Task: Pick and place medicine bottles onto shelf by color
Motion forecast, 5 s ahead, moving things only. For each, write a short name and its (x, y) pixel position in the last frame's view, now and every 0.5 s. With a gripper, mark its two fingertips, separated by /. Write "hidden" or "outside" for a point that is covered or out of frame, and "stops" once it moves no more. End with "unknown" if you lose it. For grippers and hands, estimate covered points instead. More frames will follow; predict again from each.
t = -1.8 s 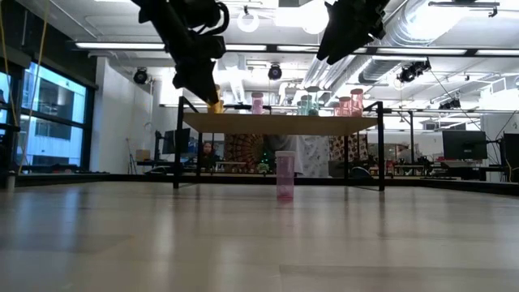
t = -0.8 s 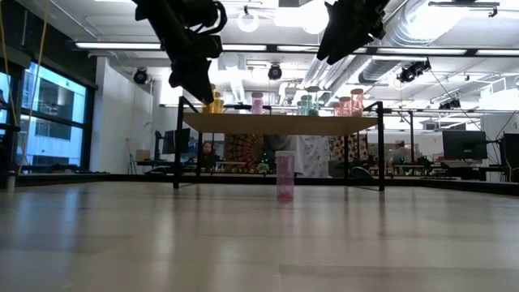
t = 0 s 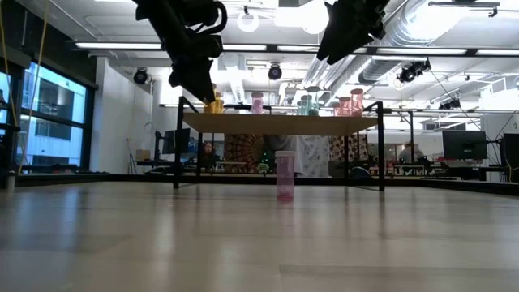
robot's left gripper: (208, 102)/(212, 100) (209, 102)/(213, 100) (209, 102)/(213, 100) (209, 102)/(214, 99) (209, 102)/(213, 100) (209, 102)/(213, 99) (208, 102)/(214, 99) (208, 94)/(214, 91) (214, 90)/(220, 86) (215, 67)/(221, 62) (202, 37)/(205, 29)
robot's right gripper: (319, 60)/(329, 64) (319, 60)/(329, 64) (319, 60)/(329, 64) (319, 60)/(329, 64) (319, 60)/(329, 64) (319, 60)/(329, 64) (319, 60)/(329, 64) (319, 60)/(329, 64) (319, 60)/(329, 64) (319, 60)/(329, 64) (332, 74)/(341, 79)

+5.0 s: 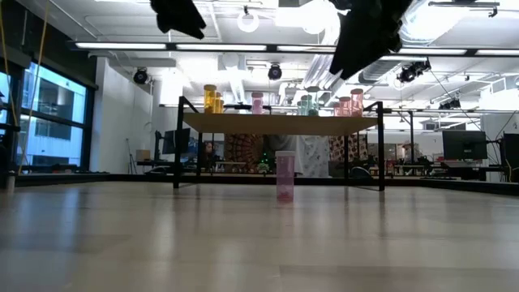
pink medicine bottle: (285, 176) (285, 176) (285, 176) (285, 176) (285, 176) (285, 176) (285, 176) (286, 176) (286, 173) (279, 153) (260, 115)
robot's left gripper: (202, 37)/(205, 29) (193, 36)/(193, 24) (192, 37)/(190, 24) (197, 22)/(193, 7) stops
robot's right gripper: (332, 74)/(341, 79) (339, 81)/(351, 89) (337, 87)/(347, 97) (339, 100)/(345, 110) (319, 108)/(327, 116) (305, 142)/(318, 145) (289, 161)/(303, 163) (275, 165)/(290, 165) (280, 165)/(286, 165) (272, 145)/(279, 146) (260, 106)/(267, 108)

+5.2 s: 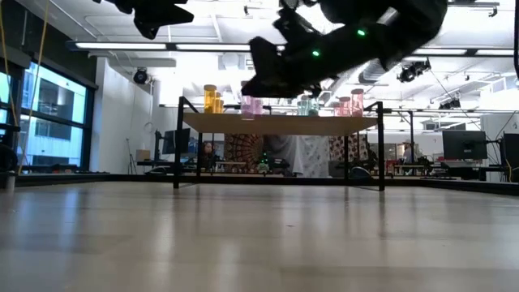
pink medicine bottle: (248, 101) (246, 91) (249, 90) (253, 90) (257, 89) (258, 89) (259, 89) (261, 87) (266, 85) (266, 85) (263, 88)
robot's right gripper: (245, 93)/(251, 95) (241, 83)/(247, 84) (289, 59)/(294, 62) (269, 62)/(275, 65) (251, 86)/(257, 87) (251, 85)/(256, 87) (256, 80)/(262, 82) (255, 80)/(261, 81) (267, 71)/(275, 73) (259, 70)/(266, 72) (254, 76)/(262, 78)

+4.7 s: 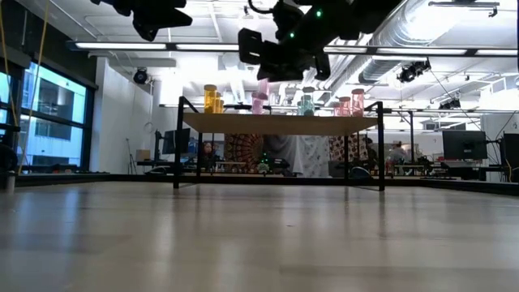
pink medicine bottle: (264, 85) (262, 90) (259, 95) (257, 100) stops
robot's right gripper: (260, 77)/(267, 78) (255, 77)/(262, 79) (254, 93)/(262, 94) (253, 96)/(261, 97) (254, 96)/(261, 98) (254, 95)/(261, 97) (254, 95)/(261, 97) (251, 95)/(260, 97) (249, 92)/(262, 95) (247, 88)/(261, 91) (248, 83)/(262, 86)

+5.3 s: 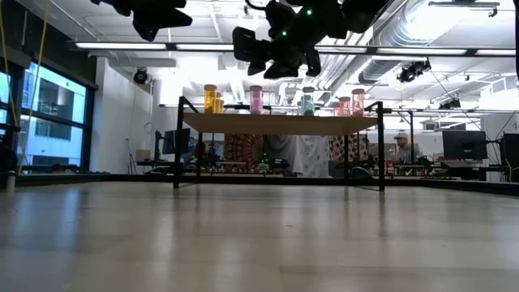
robot's left gripper: (194, 23)/(190, 9) (194, 24)/(190, 10) (193, 24)/(189, 11) (169, 38)/(171, 31) (163, 54)/(164, 46) (163, 61)/(164, 53) (169, 82)/(170, 76) (177, 99)/(179, 95) (179, 116)/(181, 114) (182, 117)/(183, 116) (185, 116)/(185, 116)
robot's right gripper: (250, 73)/(264, 76) (264, 33)/(277, 36) (295, 25)/(306, 27) (348, 32)/(359, 30) (385, 50)/(399, 48) (401, 77)/(415, 75) (409, 99)/(424, 100) (405, 117)/(414, 119) (400, 120)/(400, 120) stops

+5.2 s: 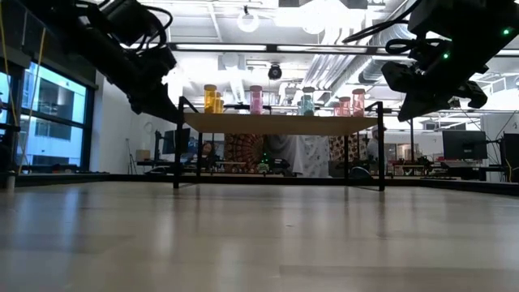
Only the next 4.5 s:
robot's left gripper: (184, 121)/(184, 121) (185, 123)/(185, 123) (185, 122)/(185, 122) (186, 120)/(186, 120) (188, 74)/(188, 74) (159, 32)/(159, 32) (137, 48)/(137, 48) (131, 63)/(131, 63) (141, 76)/(141, 76) (145, 83)/(145, 83)
robot's right gripper: (399, 119)/(399, 119) (399, 119)/(399, 119) (397, 119)/(397, 119) (388, 121)/(388, 121) (374, 74)/(374, 74) (366, 45)/(366, 45) (384, 69)/(384, 69) (390, 78)/(390, 78) (390, 77)/(390, 77) (392, 95)/(392, 95)

